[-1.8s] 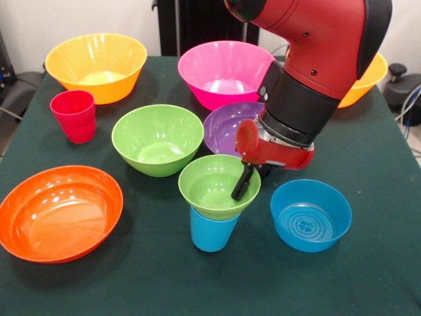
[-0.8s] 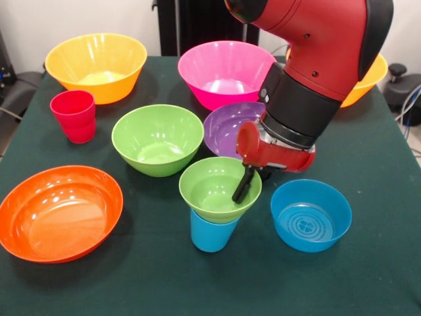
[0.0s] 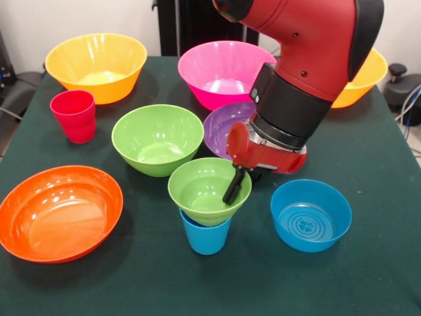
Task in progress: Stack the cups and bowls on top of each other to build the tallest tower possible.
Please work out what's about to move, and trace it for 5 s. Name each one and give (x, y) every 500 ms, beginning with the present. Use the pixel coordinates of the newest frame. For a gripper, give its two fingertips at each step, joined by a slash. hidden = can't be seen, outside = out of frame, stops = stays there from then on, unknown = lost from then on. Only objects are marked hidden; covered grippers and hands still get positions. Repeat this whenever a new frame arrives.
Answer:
small green bowl: (210, 191) (208, 194) (204, 197) (197, 197) (191, 197) (189, 197) (190, 198) (185, 204) (176, 208) stops
blue cup: (206, 225) (204, 227) (200, 230) (194, 231) (189, 232) (187, 232) (187, 233) (183, 237) (174, 243) stops
gripper: (236, 204)/(236, 204) (234, 205)/(234, 205) (232, 210)/(232, 210) (225, 210)/(225, 210) (218, 210)/(218, 210) (217, 209)/(217, 209) (218, 210)/(218, 210) (215, 217)/(215, 217) (204, 222)/(204, 222) stops

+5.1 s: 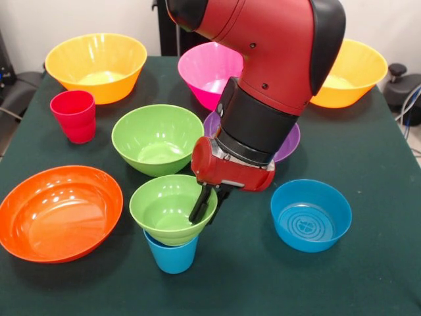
small green bowl: (174, 209) (173, 211) (168, 213) (167, 214) (166, 214) (167, 214) (167, 216) (162, 221) (164, 223) (170, 219) (172, 215)
gripper: (203, 223)/(203, 223) (203, 224)/(203, 224) (210, 228)/(187, 224) (210, 229)/(185, 225) (212, 234)/(186, 230) (213, 235)/(187, 232) (210, 242)/(183, 238) (200, 250)/(173, 247) (205, 253)/(177, 250) (208, 252)/(181, 249) (207, 234)/(180, 230)

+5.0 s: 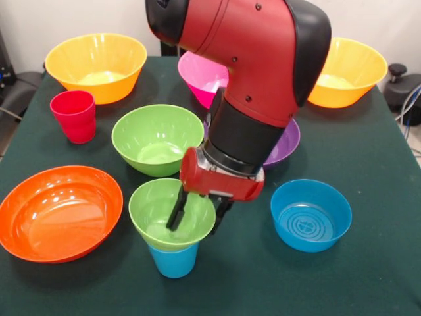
small green bowl: (172, 215) (172, 215) (174, 211) (197, 182) (196, 197) (173, 207) (167, 225) (143, 240) (140, 239) (147, 228) (148, 228)
blue cup: (174, 248) (174, 248) (174, 246) (187, 223) (179, 235) (166, 248) (162, 262) (152, 273) (151, 274) (153, 269) (153, 269)
gripper: (206, 232)/(180, 228) (205, 220)/(178, 215) (214, 217)/(187, 213) (231, 206)/(205, 204) (232, 200)/(203, 198) (213, 210)/(182, 207) (211, 238)/(178, 235) (205, 255)/(169, 252) (189, 277)/(153, 275) (185, 277)/(151, 277) (186, 273)/(153, 273)

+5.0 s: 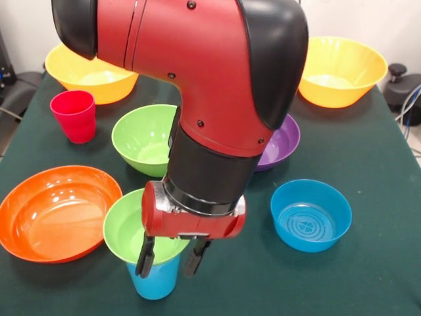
small green bowl: (148, 228) (149, 235) (144, 237) stops
gripper: (186, 273)/(153, 274) (191, 259)/(156, 259) (194, 253)/(156, 252) (214, 232)/(176, 232) (248, 193)/(215, 194) (287, 179)/(258, 180) (347, 178)/(320, 178) (384, 181)/(358, 180) (367, 194)/(343, 192) (338, 205)/(315, 203) (338, 213)/(315, 210)

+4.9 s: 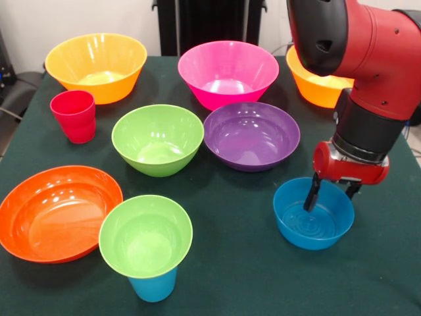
small green bowl: (145, 236) (145, 236) (145, 236) (145, 236) (145, 236) (145, 236) (121, 257) hidden hidden hidden hidden
blue cup: (152, 273) (152, 273) (152, 273) (152, 273) (152, 273) (152, 273) (135, 281) (94, 304) hidden hidden hidden
blue bowl: (313, 213) (313, 213) (304, 209) (302, 210) (282, 206) (220, 192) (197, 194) (239, 203) (277, 208) (309, 215) (303, 223)
gripper: (338, 213)/(315, 210) (338, 213)/(316, 210) (331, 214)/(329, 214) (330, 215)/(330, 215) (321, 219)/(321, 219) (254, 212)/(254, 212) (235, 217)/(235, 217) (281, 227)/(281, 227) (326, 234)/(326, 234) (353, 234)/(353, 234) (353, 239)/(353, 239)

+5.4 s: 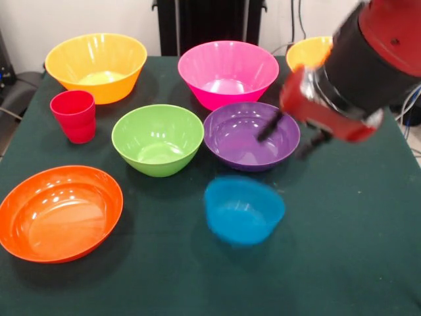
large green bowl: (158, 140) (158, 140) (158, 140) (158, 140) (158, 140) (158, 140) (158, 140) (158, 140) (158, 140) (151, 140) (145, 140)
shallow purple bowl: (251, 136) (251, 136) (251, 136) (251, 136) (251, 136) (251, 136) (251, 136) (251, 136) (251, 136) (244, 135) (238, 134)
gripper: (295, 159)/(273, 150) (284, 93)/(257, 75) (295, 114)/(268, 96) (308, 175)/(277, 161) (301, 218)/(270, 208) (253, 207)/(225, 197) (221, 184)/(196, 173) (220, 153)/(197, 143) (223, 136)/(201, 126) (206, 126)/(186, 117) (186, 131)/(165, 122)

